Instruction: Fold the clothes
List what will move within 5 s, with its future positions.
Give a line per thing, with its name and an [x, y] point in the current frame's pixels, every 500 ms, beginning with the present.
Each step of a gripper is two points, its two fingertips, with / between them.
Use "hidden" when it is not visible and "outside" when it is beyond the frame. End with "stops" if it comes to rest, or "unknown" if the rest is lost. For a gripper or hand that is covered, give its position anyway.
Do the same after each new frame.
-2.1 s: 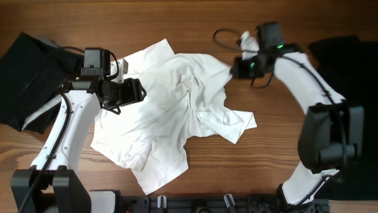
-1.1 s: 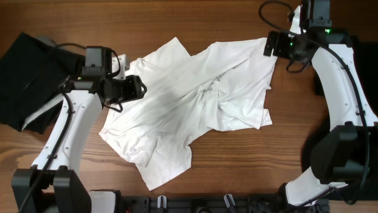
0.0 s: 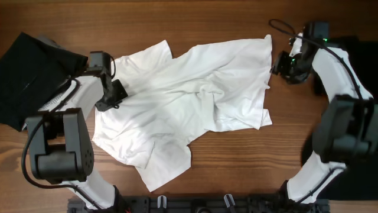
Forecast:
robot's left gripper: [116, 101]/[116, 101] [108, 104]/[109, 104] [141, 79]/[146, 78] [146, 92]/[146, 92] [120, 97]/[120, 97] [110, 107]/[110, 107] [120, 94]/[127, 90] [144, 84]/[157, 82] [146, 85]/[161, 83] stops
robot's right gripper: [272, 70]/[283, 75] [261, 68]/[276, 74] [266, 66]/[282, 74] [274, 58]/[293, 67] [269, 56]/[289, 64] [265, 57]/[286, 65] [257, 78]/[271, 83] [251, 55]/[268, 59] [250, 31]/[270, 35] [236, 41]/[254, 43] [247, 42]/[247, 42]

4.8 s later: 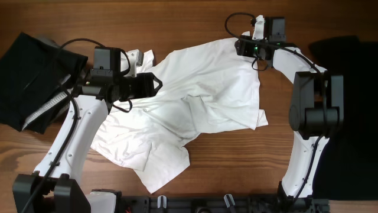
white T-shirt: [175, 106] [196, 96] [217, 86] [224, 82] [224, 82] [206, 80] [190, 77] [187, 77] stops
robot's left gripper: [146, 85]/[161, 84] [146, 85]/[161, 84] [141, 70]/[158, 69] [148, 59]/[164, 60] [158, 61]/[164, 61] [121, 53]/[127, 51] [96, 39]/[115, 32] [112, 89]/[131, 81] [135, 142]/[152, 129] [143, 135]/[144, 134] [105, 137]/[105, 137]
robot's right gripper: [239, 43]/[248, 44] [305, 10]/[306, 11] [312, 5]/[333, 17] [249, 40]/[273, 47] [239, 56]/[266, 62] [244, 62]/[272, 68] [249, 90]/[275, 100] [239, 92]/[263, 102] [234, 89]/[258, 98] [249, 83]/[273, 94] [268, 90]/[294, 103]

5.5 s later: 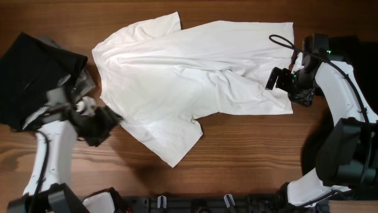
white T-shirt: [187, 78] [185, 83] [183, 88] [177, 94] [175, 96] [175, 96] [175, 95] [175, 93] [173, 93] [174, 93] [175, 91]
robot's left gripper: [111, 133]/[124, 119] [139, 129]/[151, 120] [137, 138]/[137, 138] [86, 141]/[86, 141] [84, 140]/[84, 140] [84, 139]/[84, 139] [84, 137]/[85, 137] [84, 137]/[84, 136] [82, 137]/[85, 133] stops
robot's right gripper: [267, 88]/[292, 99] [267, 88]/[292, 100] [266, 88]/[292, 100] [269, 95]/[291, 106] [263, 90]/[269, 93] [272, 56]/[278, 58] [256, 64]/[256, 64] [251, 39]/[254, 41] [265, 36]/[278, 40] [262, 95]/[262, 95] [259, 69]/[259, 69]

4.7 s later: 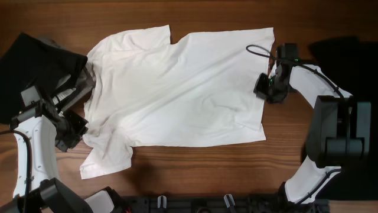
white T-shirt: [174, 93] [176, 90] [177, 90] [177, 90] [178, 89] [181, 89] [183, 89] [184, 89] [184, 89] [184, 89] [184, 83]
robot's left gripper: [82, 137]/[85, 133] [82, 134]/[88, 126] [82, 137]/[92, 122] [76, 140]/[91, 121] [74, 145]/[92, 122] [88, 153]/[104, 130] [105, 152]/[117, 134] [116, 148]/[123, 139] [98, 117]/[98, 117] [112, 133]/[122, 121] [113, 121]/[113, 121]
robot's right gripper: [258, 94]/[259, 94] [267, 64]/[268, 65] [286, 61]/[299, 71] [273, 113]/[290, 127] [278, 119]/[279, 120] [290, 109]/[290, 109] [302, 103]/[303, 103] [303, 102]/[304, 102] [305, 98]/[305, 98] stops

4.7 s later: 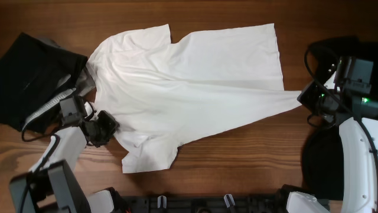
white T-shirt: [184, 89] [184, 78] [185, 82] [185, 82] [185, 82] [185, 82] [185, 82] [187, 91] [189, 101] stops
robot's left gripper: [117, 127]/[118, 125] [91, 104]/[91, 104] [99, 129]/[109, 115] [127, 133]/[135, 125] [131, 131]/[140, 120] [135, 141]/[144, 130] [135, 138]/[135, 138] [102, 118]/[102, 118] [79, 142]/[79, 142] [78, 150]/[82, 145] [93, 112]/[99, 108]
robot's right gripper: [305, 98]/[305, 98] [306, 95]/[306, 96] [305, 97]/[306, 97] [306, 96]/[306, 96] [306, 95]/[306, 95] [306, 94]/[306, 95] [306, 94]/[307, 94] [311, 101]/[312, 102] [310, 127]/[312, 128] [296, 124]/[309, 133] [295, 74]/[304, 78]

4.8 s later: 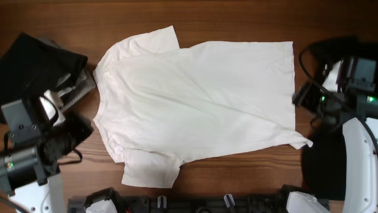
white T-shirt: [191, 104] [191, 104] [191, 103] [192, 101] [193, 100] [190, 97] [183, 90] [181, 88] stops
robot's left gripper: [84, 125]/[88, 122] [111, 109]/[119, 105] [121, 105]/[130, 102] [121, 92]/[134, 88] [140, 67]/[140, 67] [144, 65]/[144, 65] [135, 47]/[135, 47] [123, 35]/[134, 31] [106, 66]/[125, 57] [105, 106]/[123, 97] [107, 127]/[120, 117]
robot's right gripper: [292, 96]/[311, 106] [284, 67]/[285, 67] [261, 66]/[262, 66] [266, 54]/[270, 57] [284, 47]/[291, 50] [274, 67]/[283, 71] [272, 68]/[281, 71] [267, 76]/[282, 81] [265, 78]/[273, 81] [256, 64]/[270, 68] [255, 58]/[269, 63]

